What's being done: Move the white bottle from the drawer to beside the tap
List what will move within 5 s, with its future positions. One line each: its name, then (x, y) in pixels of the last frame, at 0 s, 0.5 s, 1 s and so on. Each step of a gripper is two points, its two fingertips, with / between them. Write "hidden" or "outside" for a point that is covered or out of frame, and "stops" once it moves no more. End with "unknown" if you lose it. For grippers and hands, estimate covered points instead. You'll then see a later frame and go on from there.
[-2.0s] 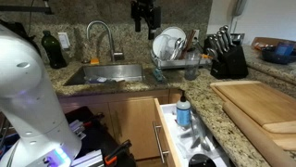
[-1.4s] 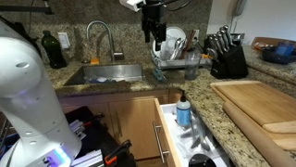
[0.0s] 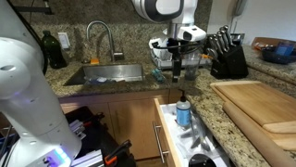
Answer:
white pump bottle with blue label: (183, 111) (183, 111) (183, 111) (183, 111) (183, 111) (183, 111) (183, 111) (182, 112) (180, 105) (169, 87) (154, 73)
gripper: (175, 82)/(174, 72) (174, 87)/(176, 77) (175, 90)/(181, 81) (179, 94)/(186, 85) (180, 96)/(187, 88) (178, 99)/(185, 91) (177, 104)/(184, 97) (179, 103)/(181, 100) (180, 100)/(181, 98) (172, 75)/(172, 73) (153, 61)/(153, 59)

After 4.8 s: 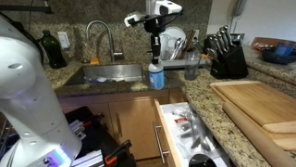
white pump bottle with blue label: (156, 73) (150, 73) (134, 73) (124, 71) (124, 67) (124, 64) (125, 61) (126, 58) (126, 57) stops
gripper: (157, 63)/(156, 61) (151, 62)/(150, 60) (124, 63)/(122, 62) (125, 63)/(124, 62) (121, 57)/(119, 57) (123, 58)/(121, 57) (124, 50)/(122, 49) (124, 51)/(122, 50) (130, 48)/(129, 47) (126, 52)/(125, 51) (124, 49)/(122, 48)

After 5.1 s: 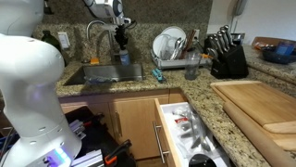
white pump bottle with blue label: (124, 56) (127, 55) (130, 55) (129, 53) (128, 51) (128, 53) (129, 56) (129, 53) stops
gripper: (124, 49)/(122, 49) (129, 49)/(127, 48) (129, 49)/(127, 48) (130, 47)/(128, 46) (128, 46)/(127, 46) (127, 44)/(126, 44) (128, 49)/(127, 49) (128, 46)/(127, 46) stops

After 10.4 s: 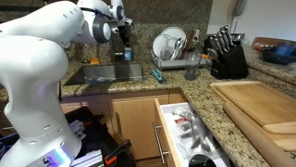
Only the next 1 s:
gripper: (127, 46)/(125, 44) (129, 43)/(125, 40) (128, 40)/(126, 36)

